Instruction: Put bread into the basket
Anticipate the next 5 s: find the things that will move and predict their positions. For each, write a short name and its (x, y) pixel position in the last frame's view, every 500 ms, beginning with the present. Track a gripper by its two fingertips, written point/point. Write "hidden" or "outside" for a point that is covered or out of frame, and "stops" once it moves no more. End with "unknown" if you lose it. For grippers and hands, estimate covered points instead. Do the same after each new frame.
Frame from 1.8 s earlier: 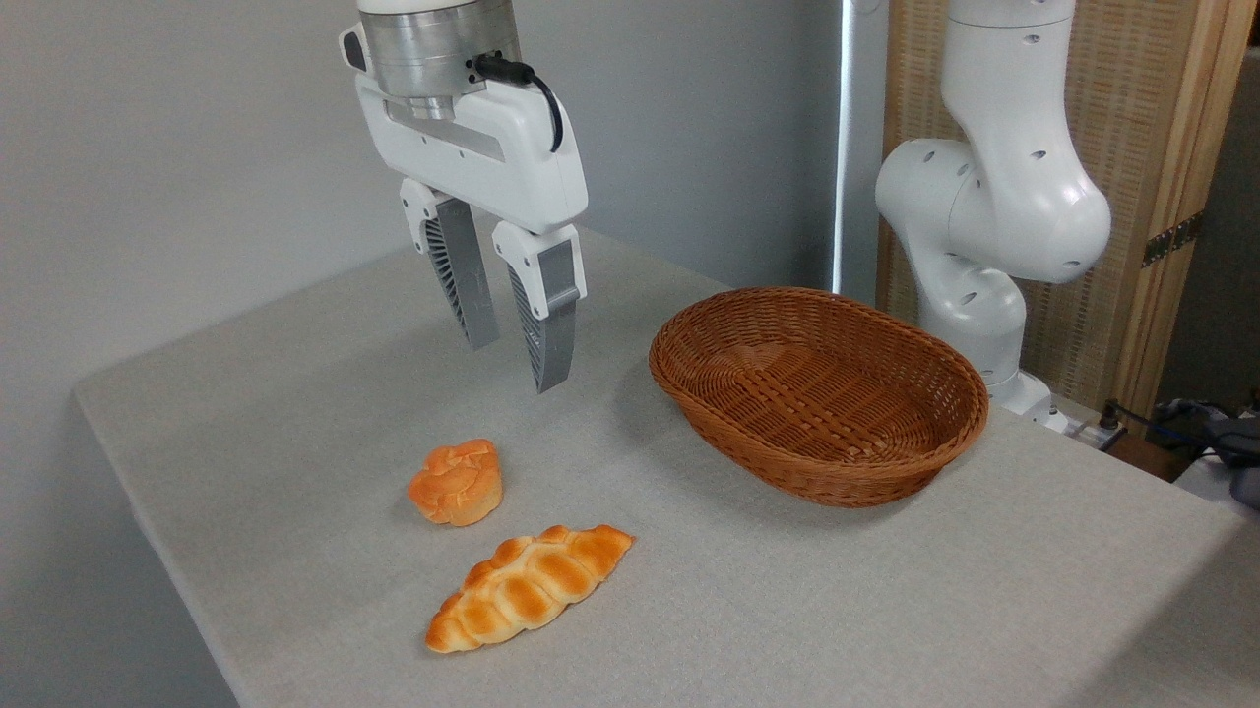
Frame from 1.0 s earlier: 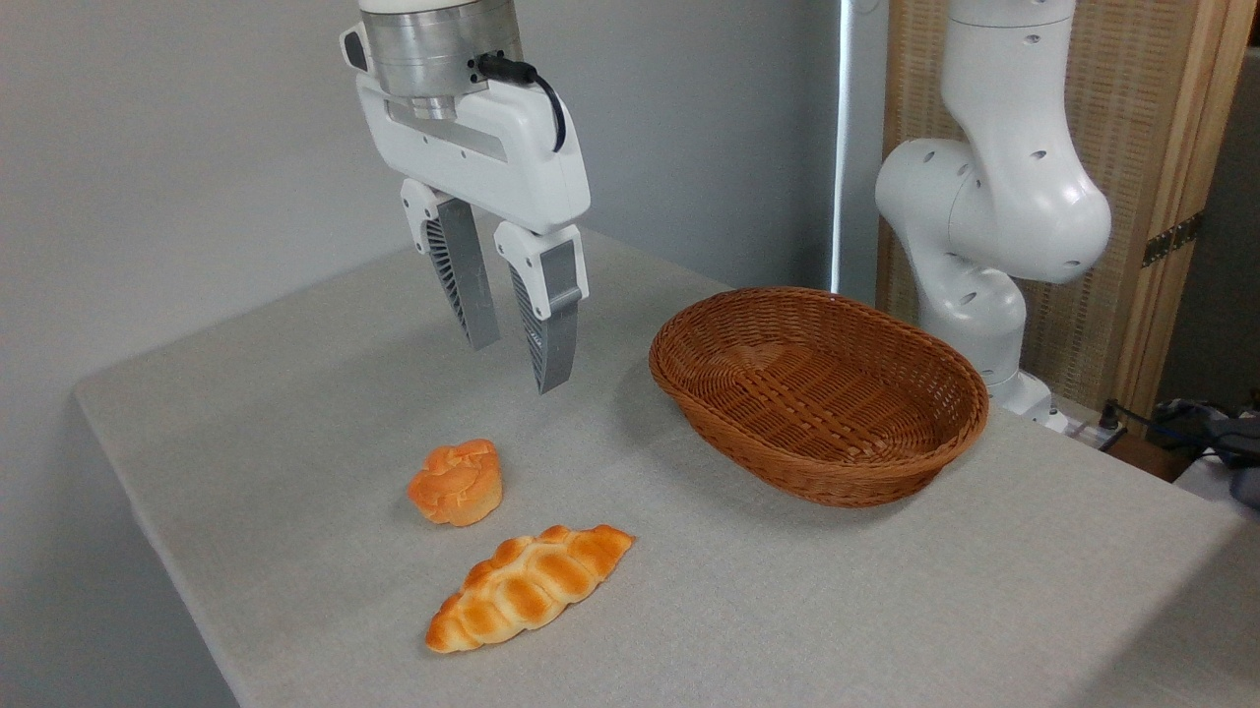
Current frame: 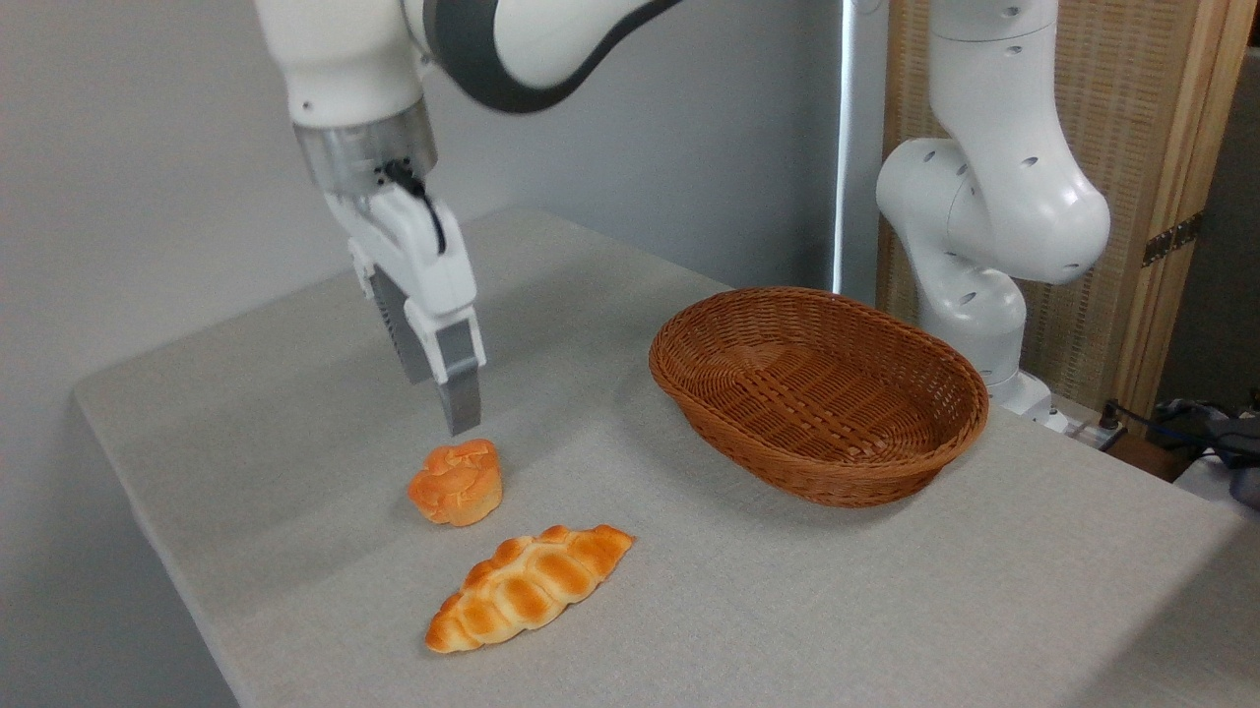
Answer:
round orange bread roll: (457, 482) (457, 482) (457, 482) (459, 482) (460, 482) (458, 469) (456, 453) (453, 437) (550, 385) (647, 334) (726, 298)
white gripper with gray fingers: (423, 380)/(465, 429) (437, 427)/(457, 460) (441, 444)/(457, 482) (453, 458)/(467, 489) (464, 471)/(476, 496) (464, 459)/(476, 482) (460, 440)/(472, 462) (457, 421)/(469, 442) (554, 371)/(564, 391) (651, 321)/(660, 339) (730, 282)/(737, 300)

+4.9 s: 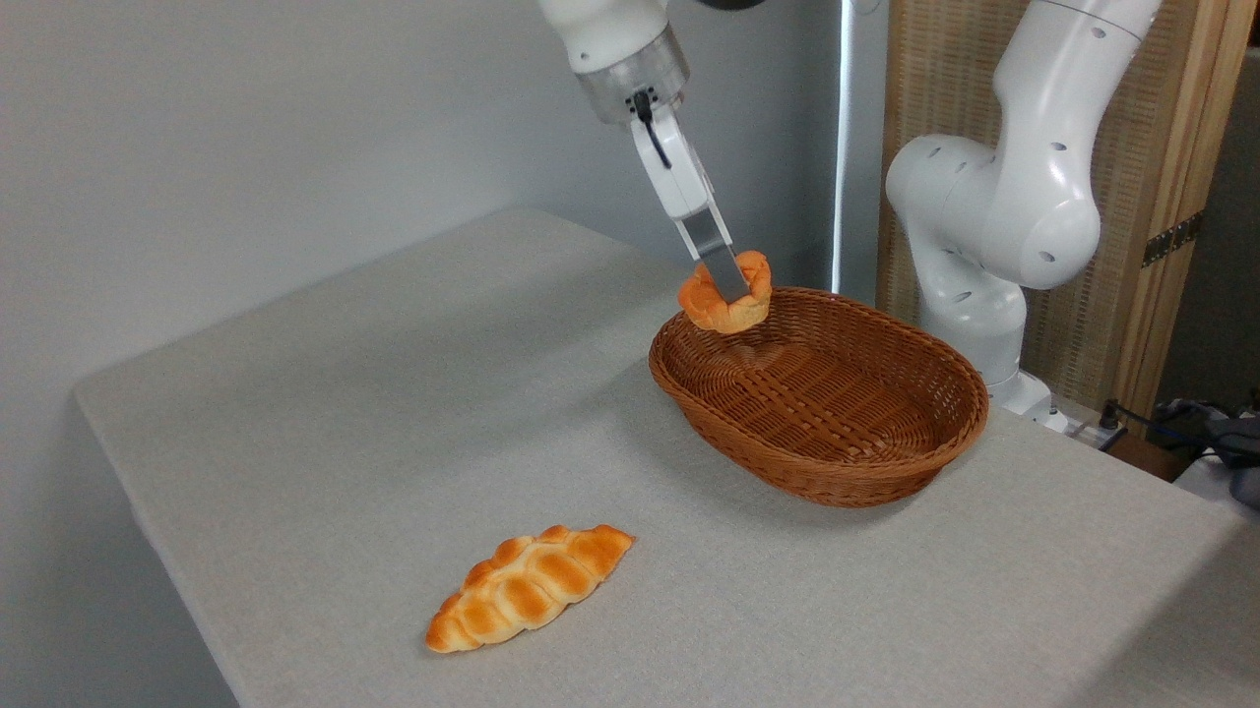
round orange bread roll: (724, 293) (734, 318) (743, 342) (750, 355) stops
white gripper with gray fingers: (728, 281)/(736, 297) (737, 287)/(741, 313) (745, 293)/(746, 328) (736, 292)/(740, 332) (704, 280)/(715, 322) (613, 254)/(645, 298) (514, 266)/(569, 304) (482, 281)/(547, 319) (486, 285)/(547, 321) (487, 287)/(549, 323) (489, 297)/(556, 333)

